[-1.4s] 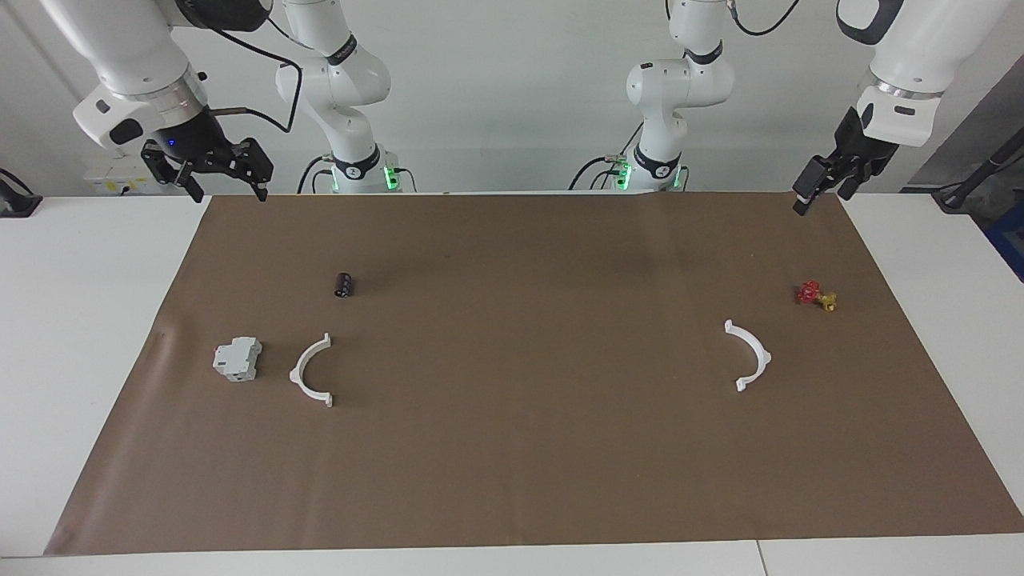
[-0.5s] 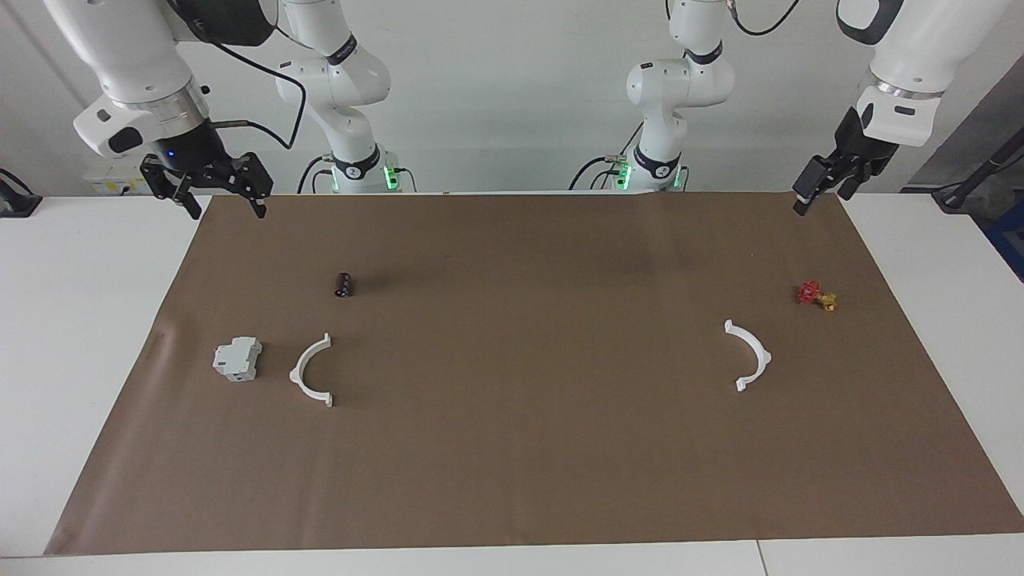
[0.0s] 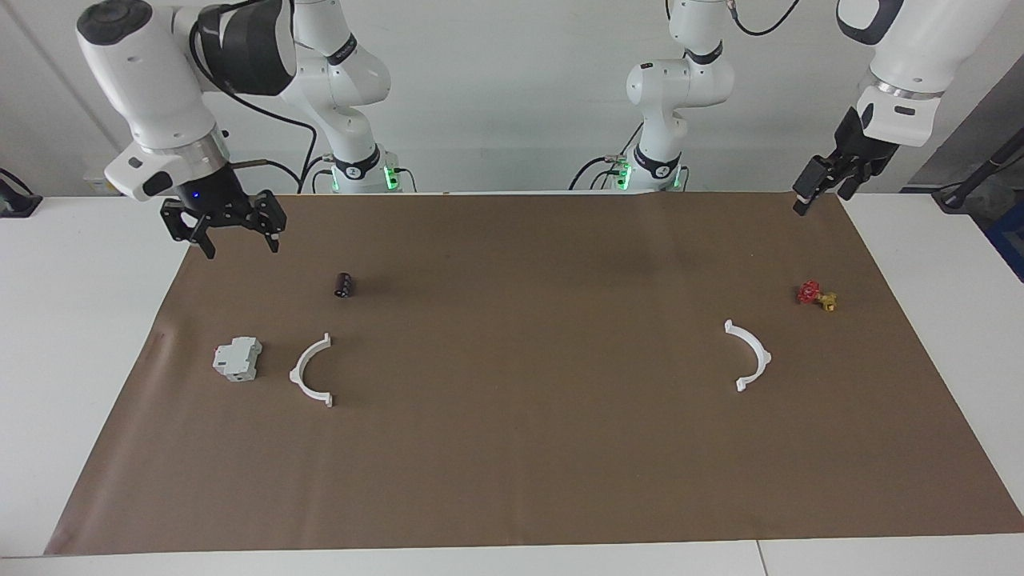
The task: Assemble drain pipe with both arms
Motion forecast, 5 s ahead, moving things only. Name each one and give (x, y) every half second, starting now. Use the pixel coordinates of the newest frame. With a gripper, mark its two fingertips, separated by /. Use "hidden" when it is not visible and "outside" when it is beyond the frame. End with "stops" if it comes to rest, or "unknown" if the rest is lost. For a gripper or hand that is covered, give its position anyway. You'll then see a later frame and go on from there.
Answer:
white half-ring pipe clamp: (310, 370) (310, 370) (310, 370) (310, 370) (321, 361) (389, 342) (479, 326) (518, 323) (513, 328) stops
robot's right gripper: (213, 254)/(273, 248) (258, 362)/(309, 348) (282, 392)/(325, 372) (276, 387)/(307, 373) (302, 383)/(311, 378) (357, 359)/(367, 355) (473, 330)/(482, 328) (499, 330)/(508, 328) (493, 336)/(502, 334) stops

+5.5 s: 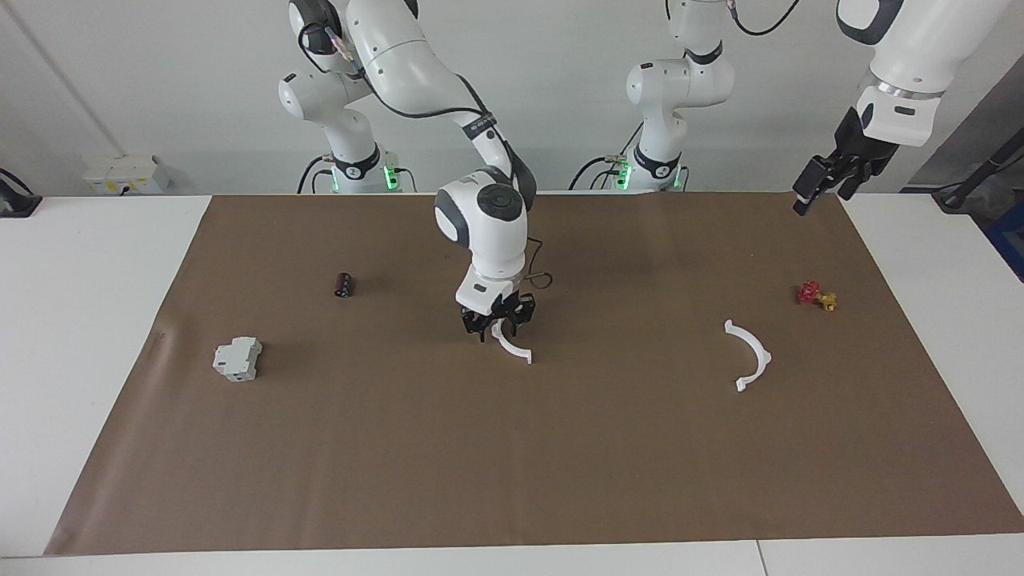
white half-ring pipe clamp: (749, 355) (749, 355) (749, 355) (749, 355) (749, 355) (749, 355) (749, 355) (747, 356) (731, 358) (671, 357) (611, 345)
robot's left gripper: (805, 210)/(846, 195) (809, 212)/(851, 197) (794, 226)/(838, 213) (777, 245)/(822, 236) (752, 313)/(795, 304) (744, 347)/(783, 337) (742, 351)/(777, 339) (755, 350)/(764, 347) (752, 351)/(755, 350) (676, 348)/(679, 347) (611, 334)/(614, 333)
robot's right gripper: (483, 340)/(510, 335) (385, 327)/(437, 326) (276, 276)/(331, 282) (198, 245)/(253, 250) (182, 224)/(242, 223) (188, 211)/(250, 209) (202, 211)/(264, 209) stops

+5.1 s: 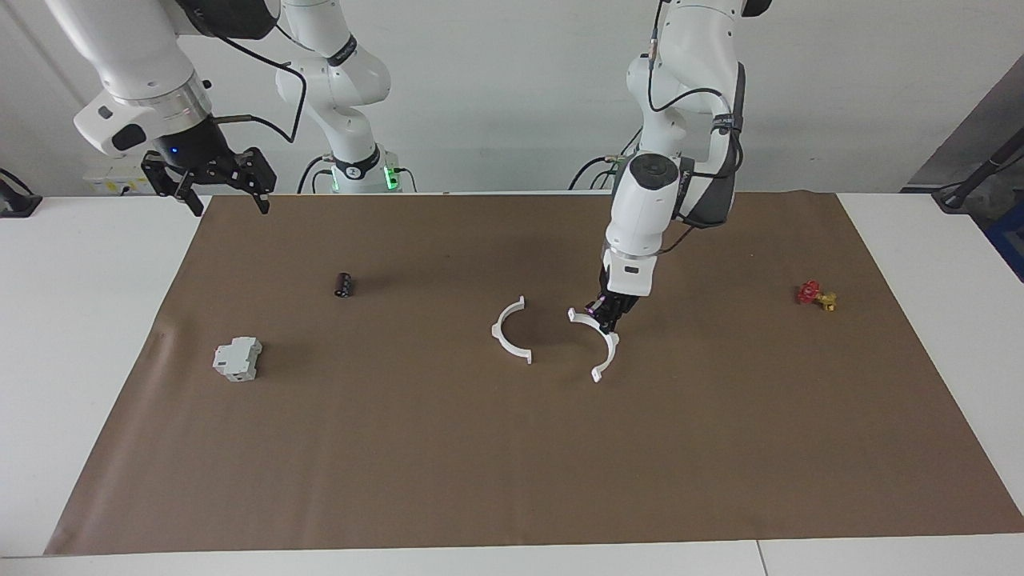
white half-ring pipe clamp: (597, 342) (572, 332) (557, 327) (564, 334) (554, 333) (547, 330) stops
robot's left gripper: (605, 332)/(607, 331) (580, 322)/(582, 321) (565, 316)/(567, 315) (573, 325)/(575, 324) (561, 324)/(563, 322) (554, 321)/(557, 320) stops

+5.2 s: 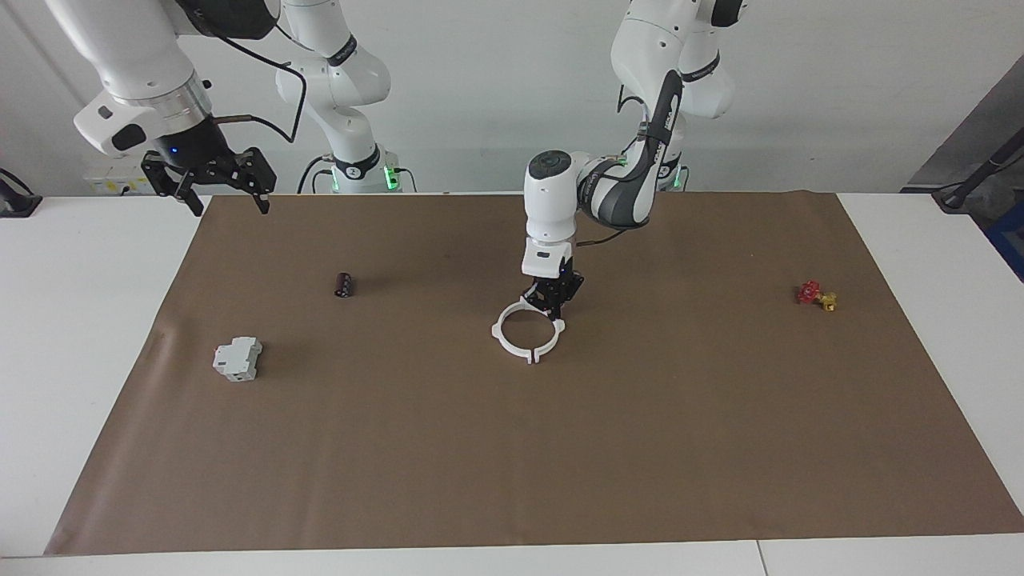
robot's left gripper: (553, 320)/(555, 318) (550, 319)/(553, 318) (547, 321)/(557, 317) (535, 323)/(570, 308) (554, 317)/(592, 300) (662, 278)/(708, 264) (792, 244)/(845, 234) (821, 217)/(875, 205) (816, 211)/(872, 211) (782, 225)/(835, 225) (788, 233)/(841, 232)

